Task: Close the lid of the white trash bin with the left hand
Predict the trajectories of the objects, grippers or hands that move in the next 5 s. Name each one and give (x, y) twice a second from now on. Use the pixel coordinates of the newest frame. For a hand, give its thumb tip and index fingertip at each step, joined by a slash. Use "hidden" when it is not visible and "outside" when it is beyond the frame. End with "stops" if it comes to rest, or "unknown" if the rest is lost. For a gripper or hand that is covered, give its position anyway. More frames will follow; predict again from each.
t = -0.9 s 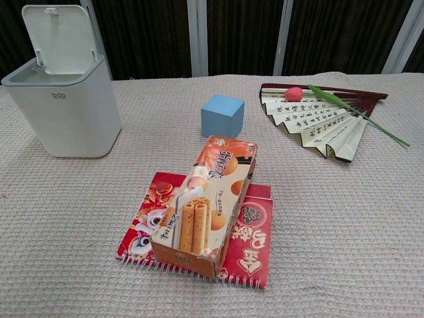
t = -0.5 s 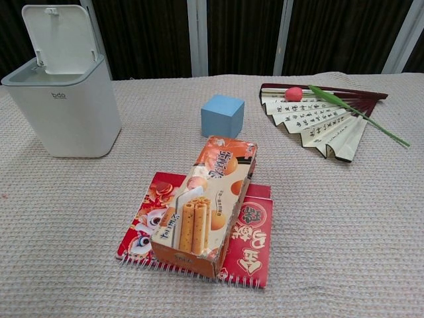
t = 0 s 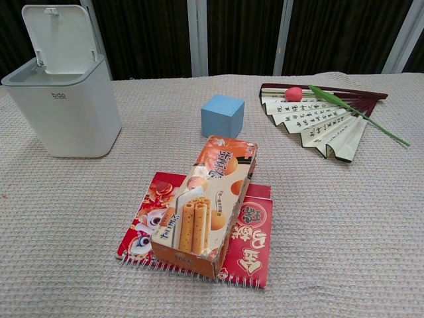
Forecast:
white trash bin lid: (61, 39) (61, 39) (61, 39) (61, 39) (59, 39) (54, 45) (48, 58) (52, 66) (53, 68) stops
left hand: outside outside outside (30, 12)/(41, 7) (30, 15)/(42, 9) (17, 29)/(39, 23) (4, 51)/(35, 48) (4, 65)/(42, 67) (7, 76)/(45, 73) (6, 65)/(38, 55) (4, 38)/(24, 21)

